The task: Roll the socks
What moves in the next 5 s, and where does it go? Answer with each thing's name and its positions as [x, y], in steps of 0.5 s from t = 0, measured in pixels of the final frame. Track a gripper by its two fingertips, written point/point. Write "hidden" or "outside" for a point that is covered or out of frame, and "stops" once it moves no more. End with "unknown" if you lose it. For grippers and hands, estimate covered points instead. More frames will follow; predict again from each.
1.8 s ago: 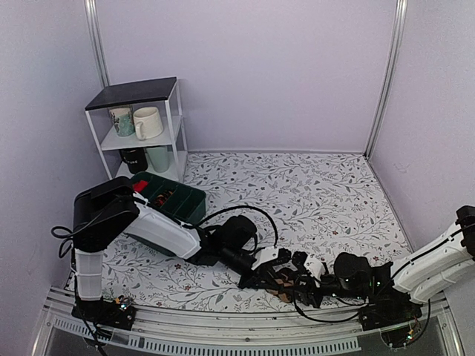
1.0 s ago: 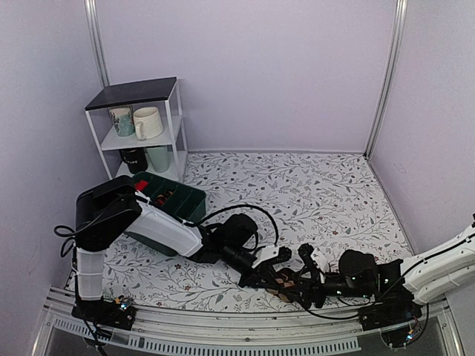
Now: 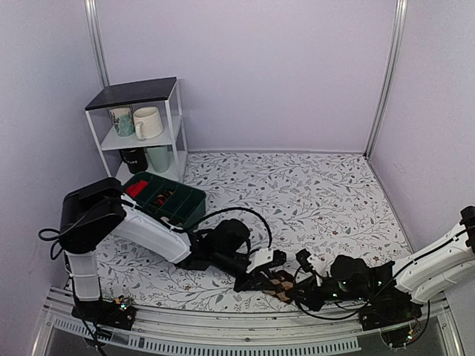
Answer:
robot's left gripper: [272, 283]/[272, 287] [255, 267]/[254, 288] [271, 268]/[263, 301] [271, 277]/[268, 292] [270, 282]/[269, 288] [270, 284]/[269, 287] [273, 286]/[272, 289] stops
robot's right gripper: [288, 292]/[290, 290] [286, 291]/[288, 290] [281, 293]/[283, 292] [281, 293]/[282, 293] [281, 292]/[282, 292] [280, 292]/[283, 290] [287, 283]/[300, 273] [287, 289]/[302, 279] [277, 293]/[289, 284] [278, 293]/[286, 288] [278, 294]/[282, 291]

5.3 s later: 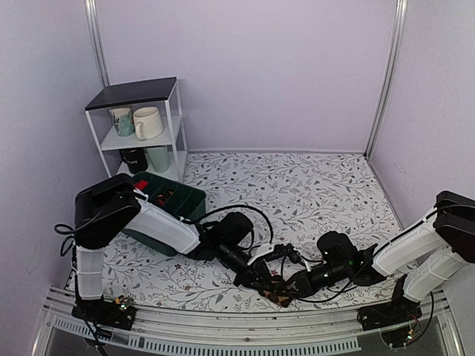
robot's left gripper: [271, 289]/[271, 291] [259, 280]/[259, 289] [239, 254]/[239, 291] [266, 265]/[258, 293] [246, 261]/[241, 299] [249, 237]/[255, 275] [265, 281]/[256, 309] [263, 273]/[256, 300] [270, 278]/[262, 302] [270, 282]/[263, 304] [264, 273]/[261, 293]

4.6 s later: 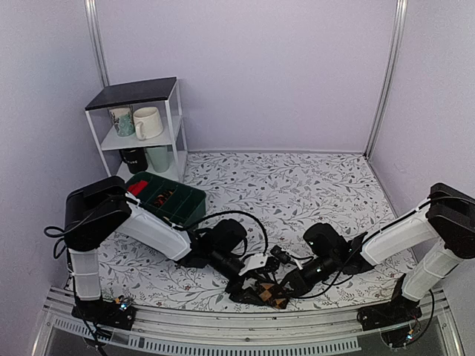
robot's left gripper: [270, 281]/[263, 303] [265, 273]/[262, 293] [268, 278]/[265, 297] [270, 283]/[267, 298] [269, 291]/[269, 293] [264, 284]/[257, 310] [272, 274]/[267, 302] [271, 281]/[266, 305] [271, 291]/[268, 301] [271, 292]/[268, 300] [266, 264]/[260, 299]

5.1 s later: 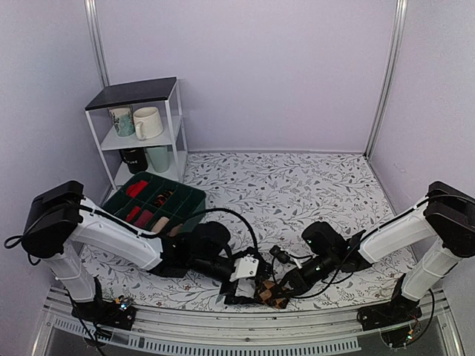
robot's left gripper: [270, 269]/[263, 304] [267, 281]/[259, 314] [268, 283]/[262, 312] [267, 284]/[263, 312] [271, 266]/[267, 300] [274, 277]/[268, 307] [266, 282]/[262, 310] [260, 280]/[256, 313] [268, 267]/[264, 304] [274, 278]/[266, 312] [270, 278]/[265, 305]

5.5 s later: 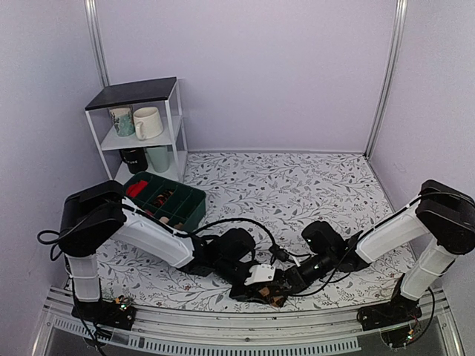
brown argyle socks: [272, 293] [274, 289] [267, 263] [236, 216] [188, 184] [170, 183] [175, 193] [178, 199] stops
robot's left gripper: [271, 287]/[268, 302] [269, 291]/[269, 295] [264, 271]/[265, 275] [238, 203]/[241, 207] [175, 181]/[180, 183] [163, 189]/[168, 191] [167, 197]/[172, 198] [177, 201]/[181, 202] [178, 203]/[183, 204] [177, 201]/[187, 204] [176, 198]/[190, 201]
robot's right gripper: [273, 293]/[275, 291] [274, 291]/[280, 288] [294, 258]/[308, 252] [299, 255]/[315, 250] [302, 246]/[319, 244] [306, 240]/[324, 241] [307, 238]/[325, 240] [312, 242]/[328, 243] stops

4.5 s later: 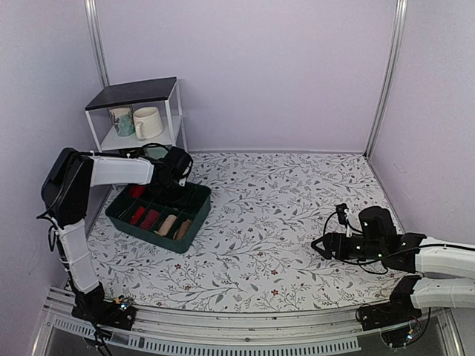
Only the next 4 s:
robot's left gripper: [177, 201]/[187, 203] [175, 197]/[190, 201] [168, 192]/[191, 198] [166, 178]/[187, 183] [179, 189]/[183, 190] [177, 203]/[180, 204] [173, 204]/[183, 207] [161, 170]/[189, 176] [147, 177]/[173, 184]
robot's right gripper: [312, 244]/[328, 244] [313, 242]/[329, 243] [313, 242]/[329, 243] [313, 242]/[329, 243] [312, 242]/[328, 243] [313, 245]/[328, 246] [313, 246]/[329, 247] [312, 237]/[332, 237] [325, 211]/[346, 222]

